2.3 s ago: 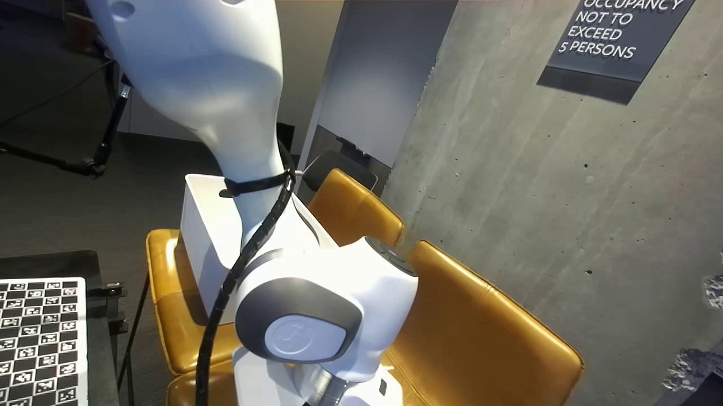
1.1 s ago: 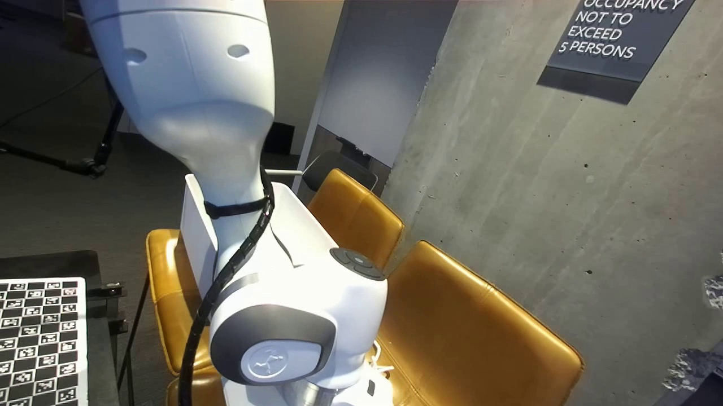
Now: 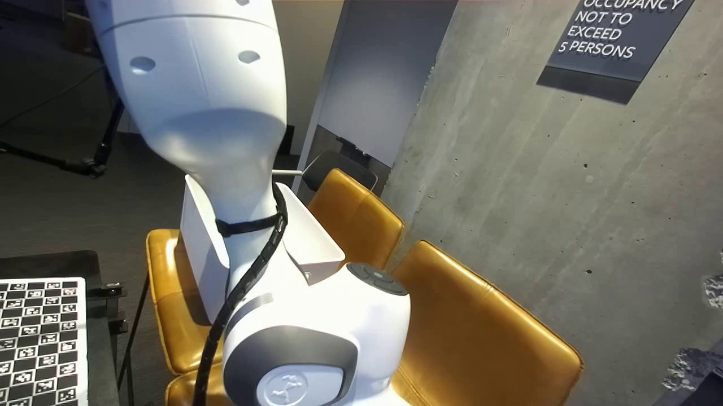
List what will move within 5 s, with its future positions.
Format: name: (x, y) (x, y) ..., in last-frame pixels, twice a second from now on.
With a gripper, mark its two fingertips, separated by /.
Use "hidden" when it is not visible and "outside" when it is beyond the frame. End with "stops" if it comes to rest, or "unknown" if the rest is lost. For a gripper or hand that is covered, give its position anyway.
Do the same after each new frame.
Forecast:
thick white braided rope: hidden hidden hidden (432, 159) (408, 116) (403, 135) (367, 135) (305, 163) (251, 249) (251, 249) hidden
tangled white cord: hidden hidden hidden (365, 351) (352, 356) (343, 365) stops
gripper: outside (389, 382)/(385, 376) (441, 218)/(437, 214) (466, 62)/(461, 61) (447, 1)/(442, 1) (435, 56)/(431, 55) (392, 41)/(388, 40) (333, 76)/(329, 75) (322, 129)/(306, 123) (353, 219)/(322, 198) (330, 315)/(299, 274)

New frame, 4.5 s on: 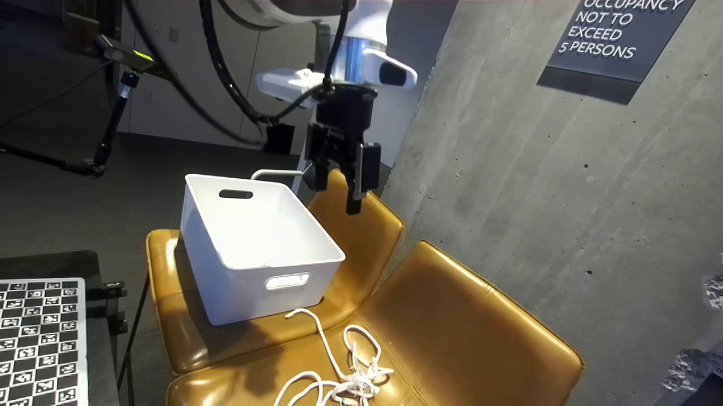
thin frayed white cord: (312, 394) (312, 394) (312, 394) (312, 394) (312, 394) (312, 394) (312, 394) (312, 394) (312, 394) (312, 395) (337, 379)
gripper: (353, 211)/(322, 191) (332, 312)/(300, 271) (330, 347)/(297, 304) (361, 395)/(325, 352) outside/(370, 392) outside outside outside outside outside (439, 384)/(438, 384)

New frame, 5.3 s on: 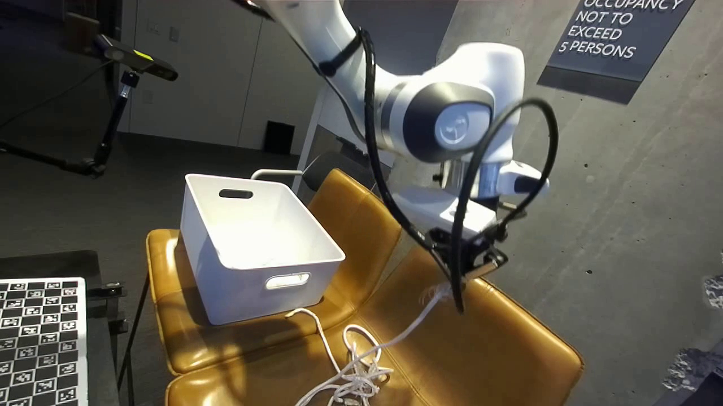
thin frayed white cord: (368, 358) (376, 279) (361, 187) (352, 192) (333, 169) (314, 155) (296, 170) (295, 198) (294, 225) (285, 239) (275, 251)
gripper: (459, 294)/(458, 294) (450, 159)/(450, 159) (423, 79)/(422, 79) (410, 71)/(410, 71) (378, 32)/(378, 32) (342, 24)/(341, 24) (338, 74)/(337, 74) (337, 131)/(337, 131) (321, 154)/(321, 154) (297, 157)/(297, 157) (292, 164)/(288, 162)

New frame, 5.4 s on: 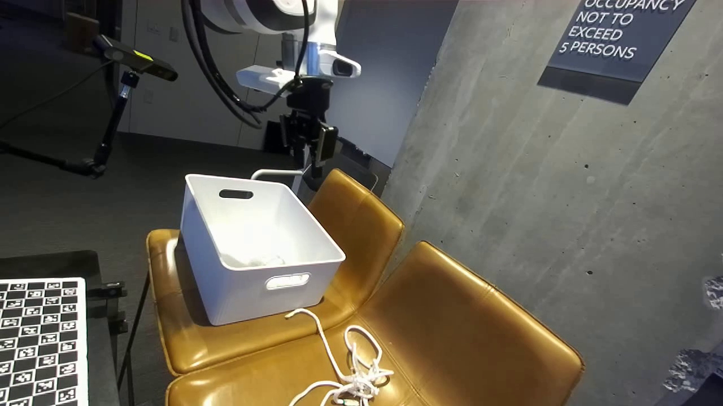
gripper: (316, 177)/(300, 169) (357, 216)/(320, 197) (368, 249)/(321, 227) (383, 291)/(336, 278) (369, 322)/(325, 321) (339, 339)/(299, 341) (328, 345)/(289, 348) (325, 349)/(295, 350) (318, 359)/(311, 360) (312, 375)/(312, 375) (319, 385)/(319, 385)

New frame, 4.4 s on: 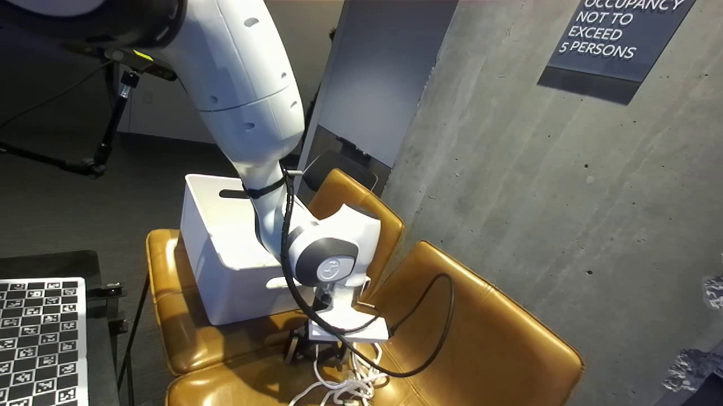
tangled white cord: (341, 372) (340, 376) (336, 378) (336, 378) (336, 378) (336, 378) (336, 378) (336, 378) (336, 383) (337, 389) (335, 368)
gripper: (312, 372)/(312, 372) (317, 390)/(317, 390) (340, 324)/(340, 324) (345, 253)/(336, 252) (329, 281)/(289, 273) (337, 321)/(288, 311) (338, 357)/(295, 350) (329, 378)/(289, 373) (327, 384)/(307, 384) (316, 395)/(312, 395) (327, 346)/(323, 345)

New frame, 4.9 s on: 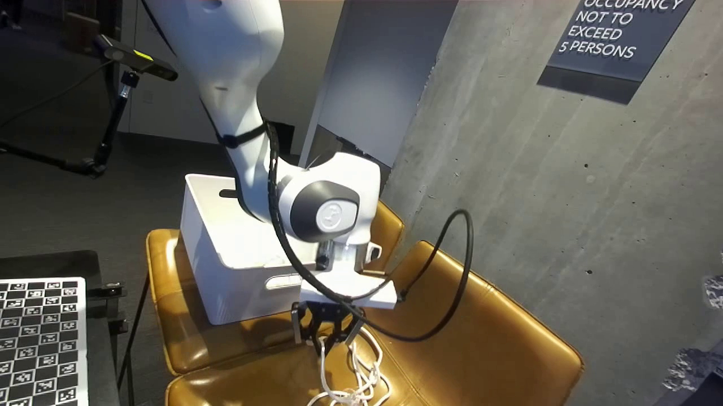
tangled white cord: (336, 381) (328, 279) (307, 196) (275, 207) (262, 249) (262, 258) stops
gripper: (324, 358)/(319, 358) (343, 247)/(338, 247) (322, 142)/(318, 143) (292, 128)/(288, 127) (291, 129)/(268, 124) (327, 162)/(287, 152) (379, 240)/(335, 222) (396, 303)/(355, 278) (389, 347)/(353, 320) (381, 383)/(348, 353) outside/(353, 388)

